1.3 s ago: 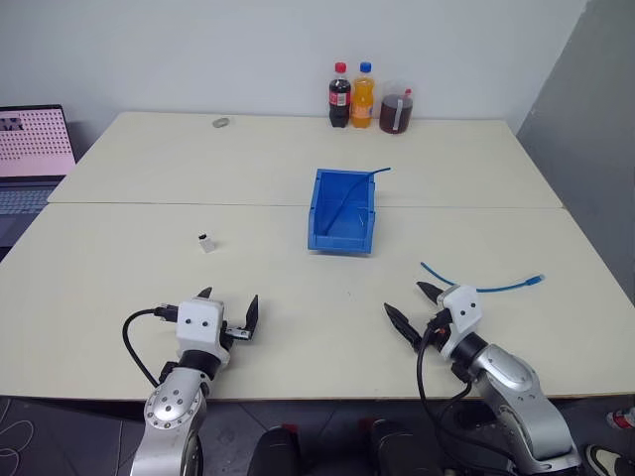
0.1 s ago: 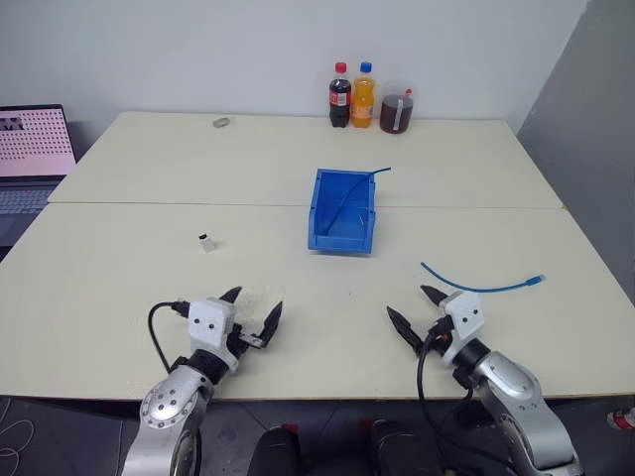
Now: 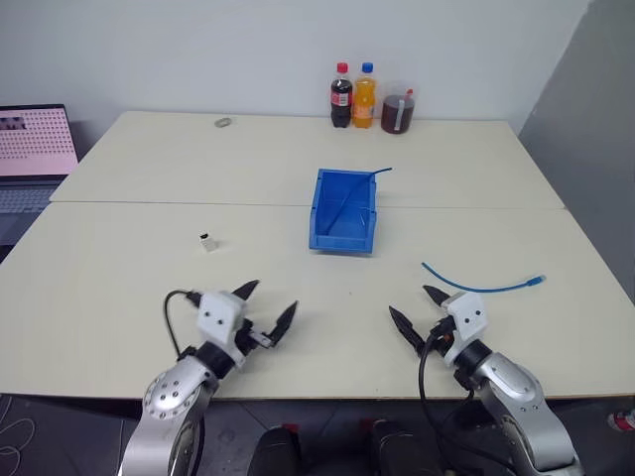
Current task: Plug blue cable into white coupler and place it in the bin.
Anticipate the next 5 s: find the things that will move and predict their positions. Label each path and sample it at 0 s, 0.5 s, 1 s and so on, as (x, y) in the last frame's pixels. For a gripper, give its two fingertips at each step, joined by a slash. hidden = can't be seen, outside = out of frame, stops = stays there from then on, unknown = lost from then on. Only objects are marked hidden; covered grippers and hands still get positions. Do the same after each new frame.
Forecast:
blue ethernet cable: (482, 288) (482, 288) (482, 288) (482, 288) (480, 287) (478, 286) (480, 286) (494, 291) (492, 284) (479, 276) (451, 284)
left gripper: (259, 281)/(298, 301) (285, 283)/(316, 314) (311, 286)/(334, 326) (333, 289)/(350, 335) (349, 277)/(364, 322) (364, 266)/(378, 309) (372, 263)/(385, 305) (370, 267)/(383, 309) (363, 272)/(376, 315) (346, 280)/(359, 322) (320, 286)/(333, 328)
right gripper: (389, 305)/(423, 286) (421, 296)/(460, 282) (453, 286)/(498, 278) (473, 278)/(522, 278) (486, 277)/(530, 286) (499, 276)/(539, 294) (510, 275)/(542, 296) (522, 275)/(536, 285) (505, 261)/(510, 261) (460, 244)/(463, 239) (406, 254)/(407, 250)

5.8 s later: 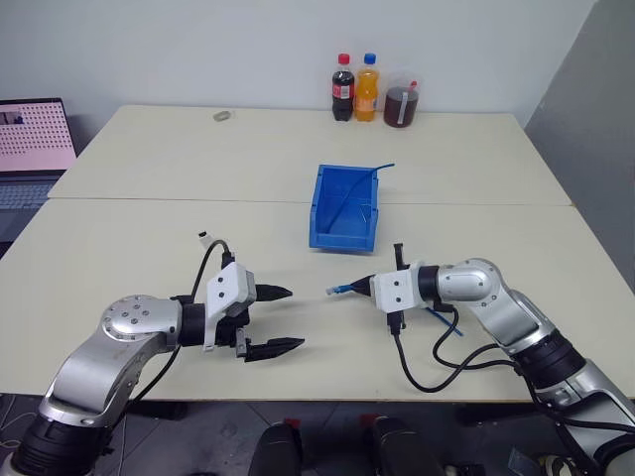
blue ethernet cable: (400, 297) (395, 301) (393, 302) (399, 302) (399, 302) (404, 306) (414, 283) (443, 221) stops
white coupler: (204, 240) (206, 239) (210, 238) (218, 236) (218, 236) (218, 236) (218, 236) (214, 238) stops
left gripper: (293, 294)/(305, 340) (281, 295)/(291, 340) (288, 289)/(296, 335) (319, 283)/(330, 321) (335, 293)/(341, 320) (339, 305)/(341, 313) (342, 287)/(344, 294) (356, 259)/(359, 263) (356, 259)/(359, 263) (352, 264)/(355, 269) (340, 271)/(346, 278)
right gripper: (350, 288)/(350, 284) (345, 297)/(343, 288) (347, 319)/(345, 277) (373, 340)/(389, 302) (375, 339)/(395, 302) (376, 340)/(395, 302) (373, 355)/(389, 311) (368, 299)/(389, 276) (356, 267)/(371, 250) (348, 262)/(356, 251) (346, 260)/(352, 255)

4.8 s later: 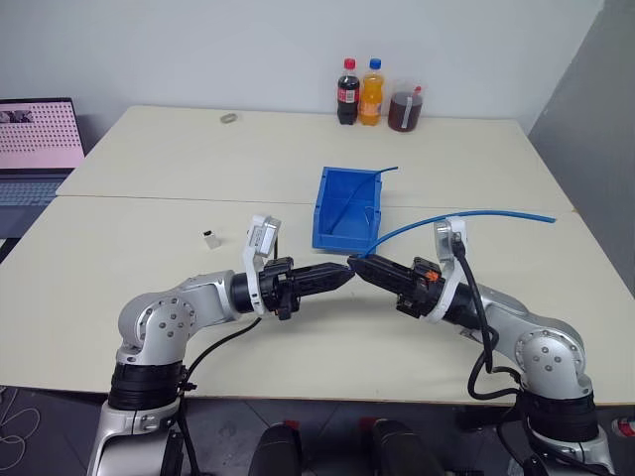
blue ethernet cable: (444, 219) (441, 217) (437, 216) (435, 215) (433, 214) (433, 214) (433, 214) (431, 213) (452, 228) (458, 246) (424, 253)
white coupler: (212, 239) (211, 239) (210, 239) (214, 238) (217, 236) hidden hidden hidden (282, 260) (318, 288) (334, 307)
left gripper: (351, 268)/(355, 273) (322, 276)/(331, 287) (293, 285)/(307, 302) (236, 268)/(269, 275) (192, 246)/(240, 245) (201, 240)/(234, 238) (210, 234)/(227, 231) (208, 236)/(220, 233) (269, 253)/(280, 258) (323, 283)/(330, 298) (339, 301)/(342, 317)
right gripper: (347, 261)/(353, 256) (344, 259)/(349, 255) (340, 258)/(345, 254) (340, 257)/(345, 253) (340, 257)/(345, 252) (341, 256)/(346, 251) (341, 255)/(346, 251) (340, 254)/(345, 250) (357, 273)/(361, 267) (365, 290)/(369, 283) (341, 287)/(345, 280)

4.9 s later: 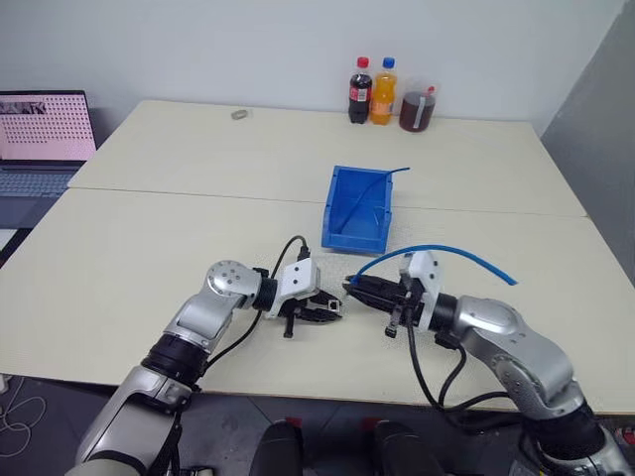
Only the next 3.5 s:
blue ethernet cable: (428, 251) (412, 264) (396, 276) (380, 288) (378, 282) (373, 281) (387, 208) (401, 135)
white coupler: (334, 306) (334, 307) (333, 307) (332, 307) (331, 308) (331, 309) (344, 249) (357, 189)
left gripper: (339, 301)/(342, 317) (339, 301)/(342, 318) (338, 301)/(342, 318) (337, 301)/(341, 318) (336, 302)/(340, 318) (336, 303)/(340, 320) (317, 251)/(332, 277) (298, 198)/(324, 234)
right gripper: (342, 286)/(346, 279) (337, 292)/(341, 284) (332, 298)/(335, 289) (326, 304)/(328, 295) (325, 305)/(328, 296) (325, 305)/(328, 296) (344, 240)/(347, 232) (362, 175)/(366, 169)

